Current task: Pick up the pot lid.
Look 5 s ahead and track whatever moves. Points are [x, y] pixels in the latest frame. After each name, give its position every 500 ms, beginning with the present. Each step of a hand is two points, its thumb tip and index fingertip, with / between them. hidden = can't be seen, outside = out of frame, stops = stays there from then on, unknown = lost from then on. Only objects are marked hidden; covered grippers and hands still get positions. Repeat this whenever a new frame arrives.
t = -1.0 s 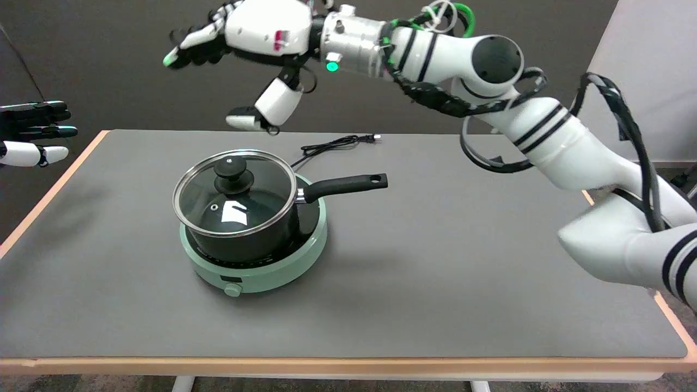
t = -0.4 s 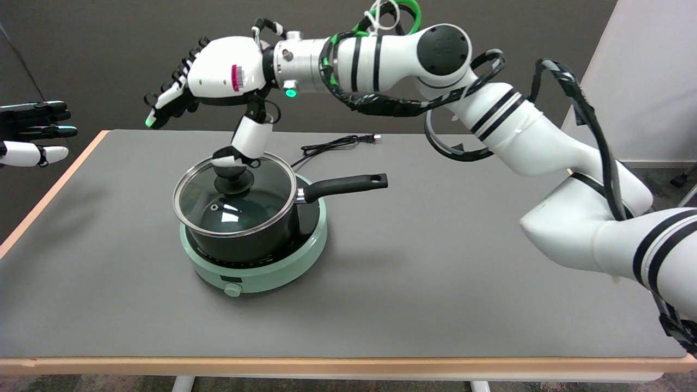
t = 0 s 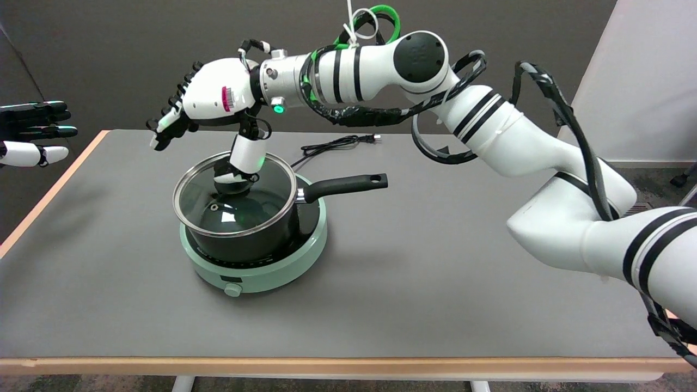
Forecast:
right robot hand: [216, 179]/[155, 147] [225, 186]/[171, 159] [236, 187]/[190, 164] [245, 186]/[202, 166] [252, 183]/[215, 164] [253, 182]/[218, 164] [248, 185]/[201, 164] [245, 186]/[201, 169] [242, 187]/[207, 173] [239, 187]/[212, 174] [238, 183]/[213, 171]

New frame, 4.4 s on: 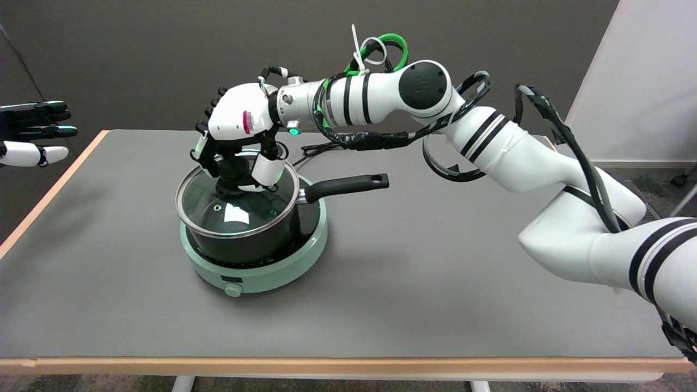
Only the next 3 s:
glass pot lid: [237, 193] [234, 187] [232, 180] [229, 174] [256, 142] [310, 97] [367, 58]
right robot hand: [240, 187]/[212, 174] [239, 184]/[213, 171] [237, 181]/[213, 168] [236, 177]/[213, 166] [262, 146]/[241, 134] [313, 101]/[296, 90] [367, 63]/[354, 52]

